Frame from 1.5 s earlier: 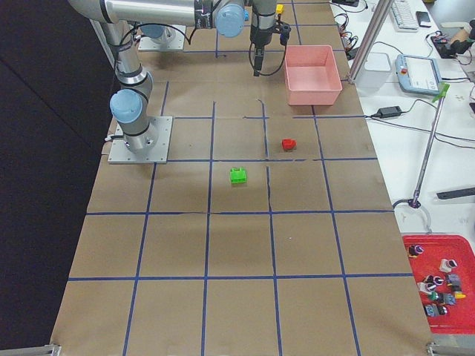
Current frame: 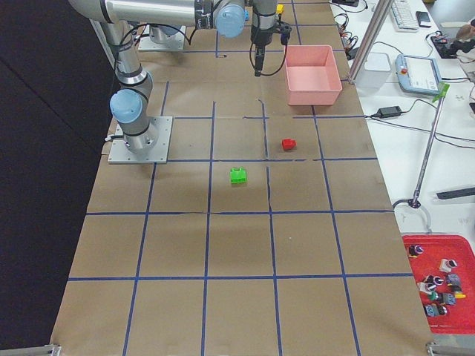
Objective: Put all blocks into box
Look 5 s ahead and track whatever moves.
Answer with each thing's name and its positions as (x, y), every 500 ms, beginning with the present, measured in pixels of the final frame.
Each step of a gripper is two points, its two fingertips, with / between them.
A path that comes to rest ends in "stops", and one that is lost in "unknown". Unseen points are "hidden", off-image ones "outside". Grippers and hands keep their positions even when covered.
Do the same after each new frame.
robot's left gripper: outside outside outside/(251, 4) (244, 9)/(250, 16) (243, 13)/(248, 20) (242, 15)/(246, 21) (241, 15)/(245, 21) (243, 8)/(246, 13) outside outside outside
robot's right gripper: (259, 62)/(257, 76) (259, 62)/(259, 77) (262, 84)/(263, 101) (254, 110)/(255, 128) (249, 130)/(249, 148) (244, 146)/(244, 164) (239, 157)/(238, 176) (238, 161)/(239, 179) (239, 163)/(241, 181) stops

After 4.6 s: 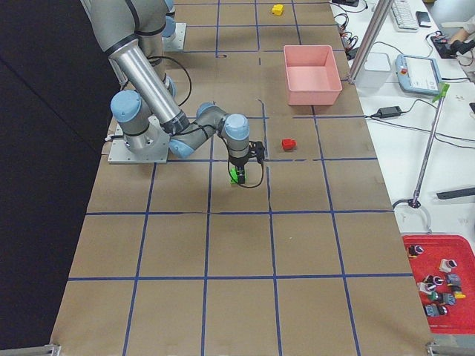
green block: (237, 176) (237, 176) (239, 175) (242, 174) (253, 160) (271, 129) (285, 98) (294, 71) (305, 69) (315, 68) (318, 75)
blue block: hidden (301, 13) (303, 31) (306, 59) (306, 71) stops
robot's left gripper: outside (298, 1)/(299, 6) (311, 31)/(312, 36) (314, 56)/(314, 62) (313, 40)/(314, 49) outside/(299, 6) outside outside outside outside outside
robot's right gripper: (239, 165)/(240, 183) (238, 166)/(240, 184) (237, 169)/(239, 182) (240, 170)/(242, 181) (252, 156)/(255, 168) (272, 127)/(279, 137) (284, 89)/(289, 99) (295, 62)/(299, 72) (308, 55)/(312, 66) (314, 56)/(318, 68) (314, 54)/(320, 70)

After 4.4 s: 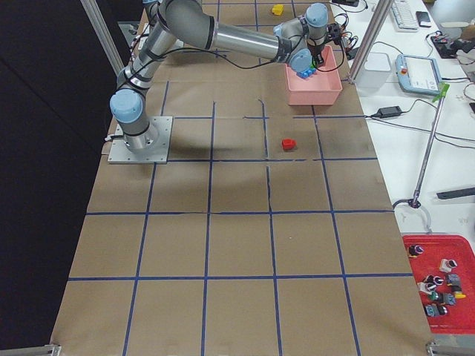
green block: (315, 67) (317, 74) (320, 81) stops
red block: (289, 144) (289, 144) (289, 144) (289, 144) (289, 144) (289, 144) (290, 142) (291, 140) (292, 138) (297, 120) (303, 98)
yellow block: (278, 10) (278, 10) (278, 10) (277, 9) (277, 9) (276, 8) (283, 6) (290, 4) (297, 1) (301, 22) (304, 48)
robot's left gripper: outside outside (275, 4)/(288, 6) (271, 11)/(284, 13) (270, 11)/(282, 13) (272, 11)/(280, 13) outside/(284, 1) outside (294, 2)/(300, 6) (301, 30)/(307, 35) (305, 53)/(311, 59)
robot's right gripper: (314, 56)/(318, 67) (314, 53)/(320, 68) (310, 68)/(314, 85) (301, 102)/(304, 118) (286, 124)/(287, 140) (285, 134)/(285, 150) (287, 137)/(287, 153) (287, 140)/(287, 150) (290, 137)/(291, 143) (304, 109)/(306, 115) (310, 90)/(313, 96)

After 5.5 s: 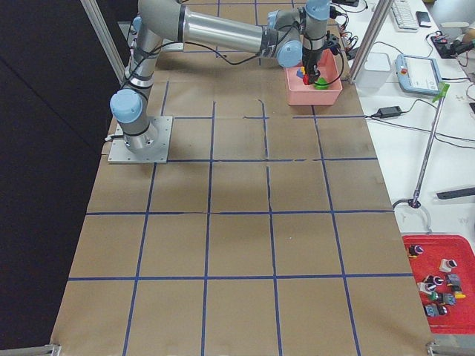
red block: (308, 79) (310, 64) (305, 57) (291, 64) stops
robot's left gripper: (307, 41)/(317, 48) (297, 11)/(303, 18) outside/(274, 0) outside outside outside outside stops
robot's right gripper: (307, 78)/(309, 83) (306, 62)/(306, 68) (310, 52)/(311, 60) (301, 54)/(301, 69) (293, 54)/(293, 68) (274, 47)/(276, 60) (252, 33)/(255, 45) (237, 31)/(239, 44) (231, 34)/(234, 47) stops

